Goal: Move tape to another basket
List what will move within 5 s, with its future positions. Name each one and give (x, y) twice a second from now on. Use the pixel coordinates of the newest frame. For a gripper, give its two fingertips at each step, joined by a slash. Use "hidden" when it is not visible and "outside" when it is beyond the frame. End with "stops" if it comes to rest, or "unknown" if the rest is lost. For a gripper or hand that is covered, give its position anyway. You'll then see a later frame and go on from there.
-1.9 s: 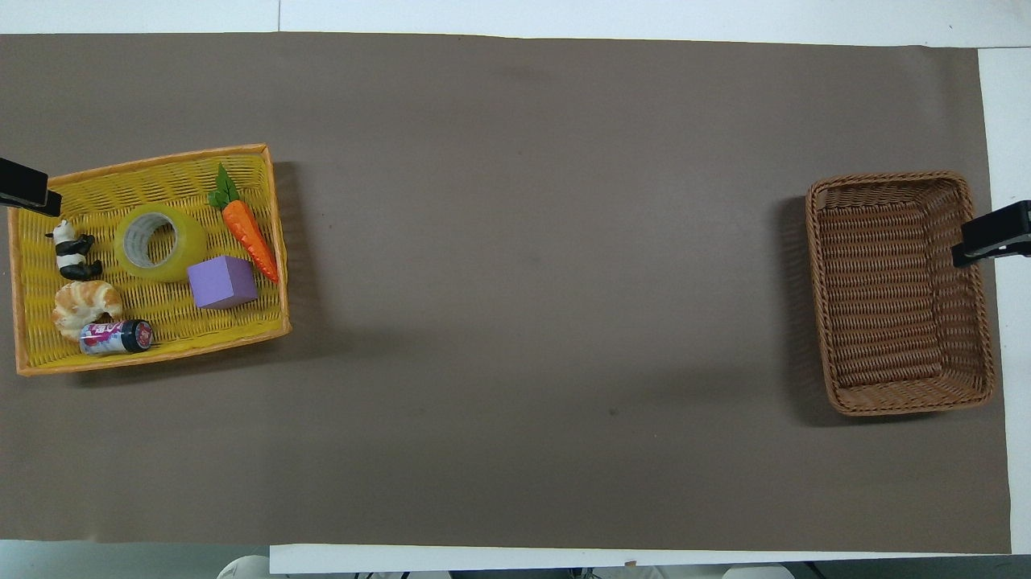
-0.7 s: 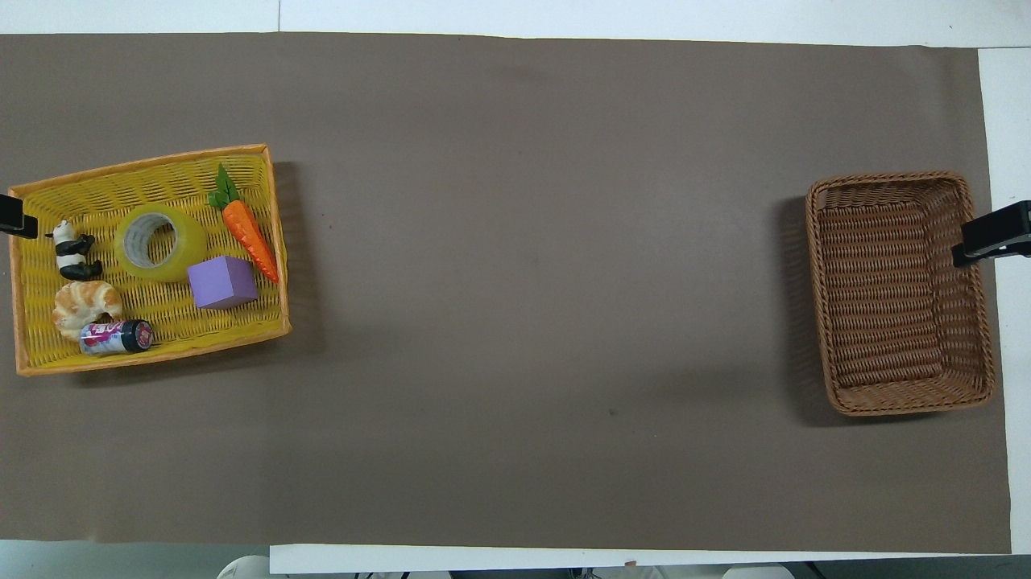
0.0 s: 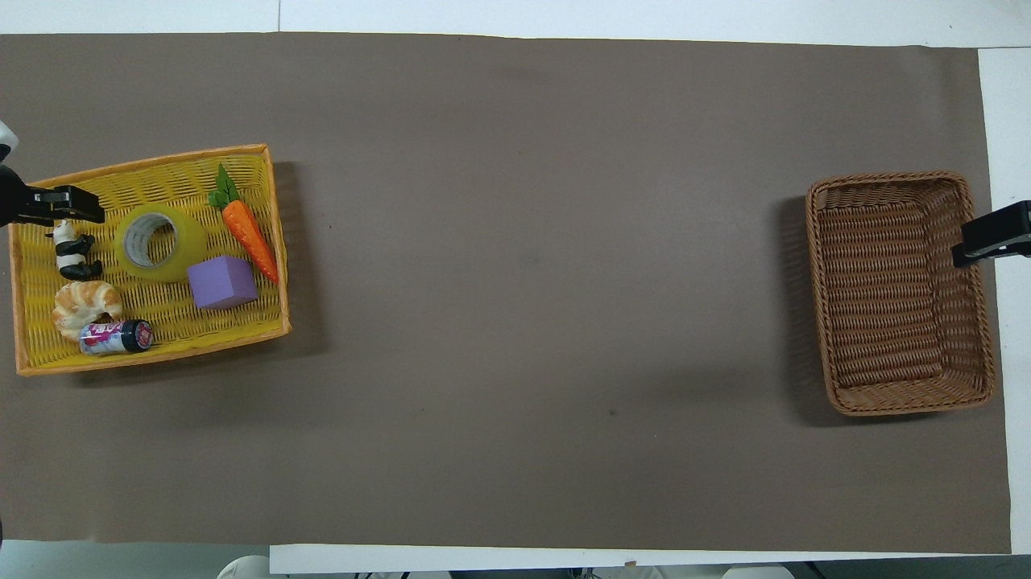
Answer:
yellow tape roll: (159, 243) (159, 243) (159, 243) (159, 245) (145, 228) (263, 184) (444, 193) (430, 171) (401, 158) (398, 169) (391, 180)
robot's left gripper: (92, 212)/(36, 217) (114, 221)/(69, 225) (143, 243)/(104, 246) (138, 249)/(125, 250) (129, 240)/(116, 241) (227, 185)/(212, 188) (426, 214)/(411, 218) (413, 178)/(398, 183) (371, 175)/(356, 181) (376, 186)/(360, 192) (364, 195)/(348, 200)
robot's right gripper: outside/(960, 257) outside/(960, 257) outside/(961, 257) outside/(961, 257) outside/(961, 257) outside/(961, 257) outside/(941, 277) (838, 230)/(786, 213) (606, 169)/(573, 127) (517, 163)/(482, 118) (478, 190)/(434, 163)

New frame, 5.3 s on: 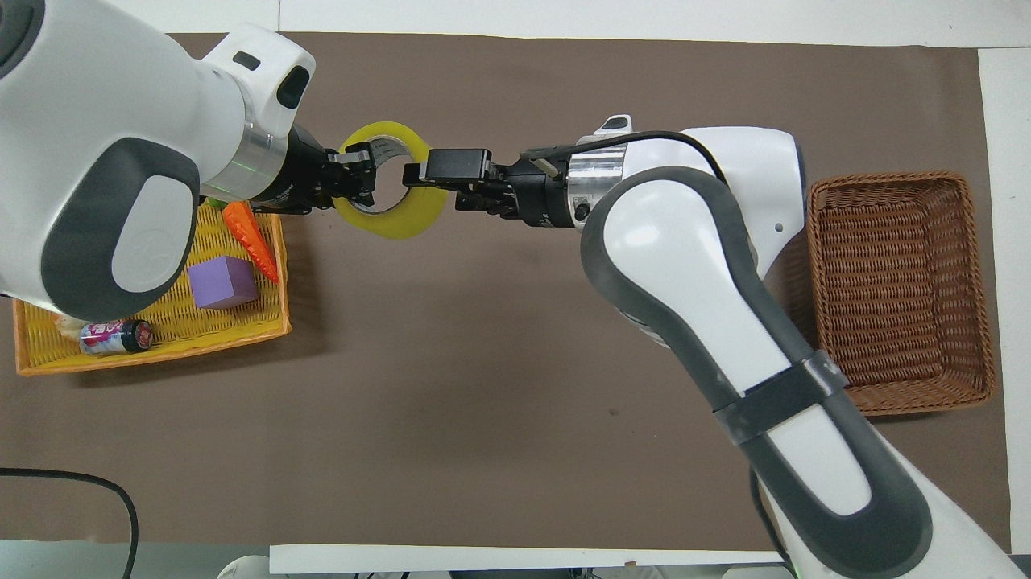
yellow tape roll: (390, 180) (390, 183) (388, 186) (387, 187) (388, 185) (399, 181) (517, 174) (782, 200) (904, 277) (883, 302) (881, 310)
robot's left gripper: (364, 195)/(348, 201) (364, 197)/(348, 202) (363, 200)/(346, 205) (360, 201)/(344, 206) (340, 190)/(286, 209) (150, 163)/(77, 197) (26, 158)/outside (25, 161)/outside (26, 198)/outside (41, 207)/outside (20, 207)/outside
robot's right gripper: (455, 201)/(407, 178) (447, 203)/(398, 182) (436, 189)/(400, 171) (431, 189)/(402, 173) (434, 188)/(405, 172) (434, 187)/(406, 171) (537, 161)/(516, 145) (832, 195)/(825, 185) (936, 282)/(932, 280) (902, 295)/(894, 295) (920, 298)/(904, 303)

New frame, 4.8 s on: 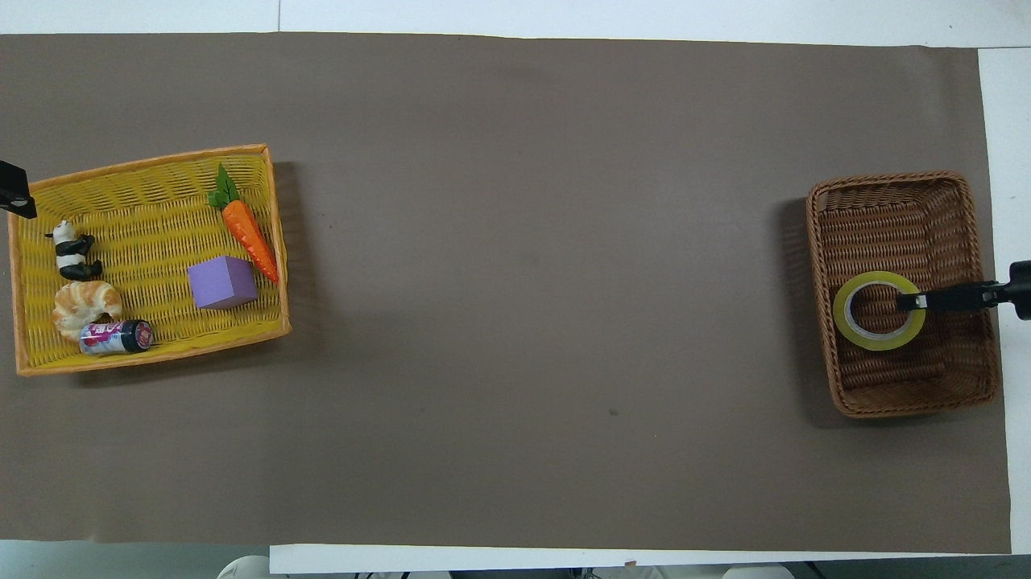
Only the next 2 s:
robot's left gripper: (24, 208)/outside (23, 207)/outside (38, 202)/outside (38, 201)/outside (53, 213)/outside
robot's right gripper: (904, 299)/(895, 301) (956, 282)/(925, 295) (1003, 265)/(935, 272) outside/(966, 266) outside/(968, 257)

